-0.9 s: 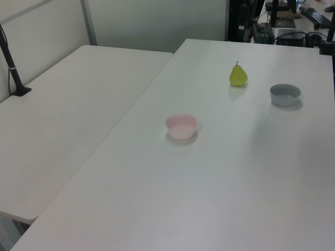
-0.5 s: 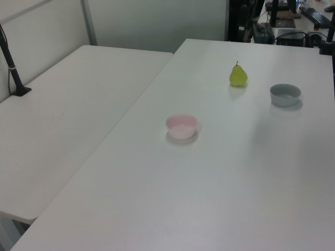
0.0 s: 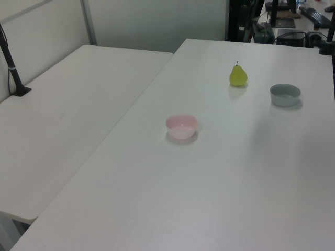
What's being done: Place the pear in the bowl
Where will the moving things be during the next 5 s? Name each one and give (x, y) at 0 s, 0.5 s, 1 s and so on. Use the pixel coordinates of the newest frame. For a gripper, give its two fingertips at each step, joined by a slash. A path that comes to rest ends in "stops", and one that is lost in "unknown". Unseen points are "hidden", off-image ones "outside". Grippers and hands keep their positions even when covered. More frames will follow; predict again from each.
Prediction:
green pear: (238, 76) (238, 76) (238, 76) (238, 76) (238, 76) (238, 76) (238, 76) (238, 76) (242, 63) (243, 54) (241, 49)
gripper: (247, 30)/(241, 37) (247, 27)/(247, 36) (254, 22)/(255, 32) (250, 30)/(250, 41) (250, 47)/(248, 57) (245, 61)/(240, 71) (243, 70)/(238, 80) (241, 73)/(238, 80) (245, 63)/(242, 69) (247, 52)/(245, 57) (247, 44)/(245, 50)

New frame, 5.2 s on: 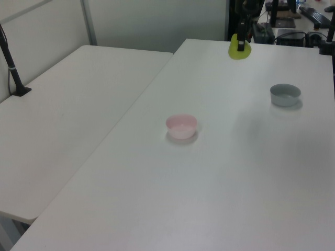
green pear: (239, 47) (220, 59) (197, 79) (183, 102) (179, 114) (181, 121) (182, 124) stops
gripper: (243, 45)/(241, 51) (225, 55)/(222, 62) (200, 77)/(197, 85) (186, 98)/(184, 107) (183, 109)/(180, 118) (184, 118)/(182, 127) (183, 117)/(181, 127) (183, 111)/(180, 124) (189, 92)/(184, 104) (214, 68)/(209, 78) (244, 40)/(238, 49)

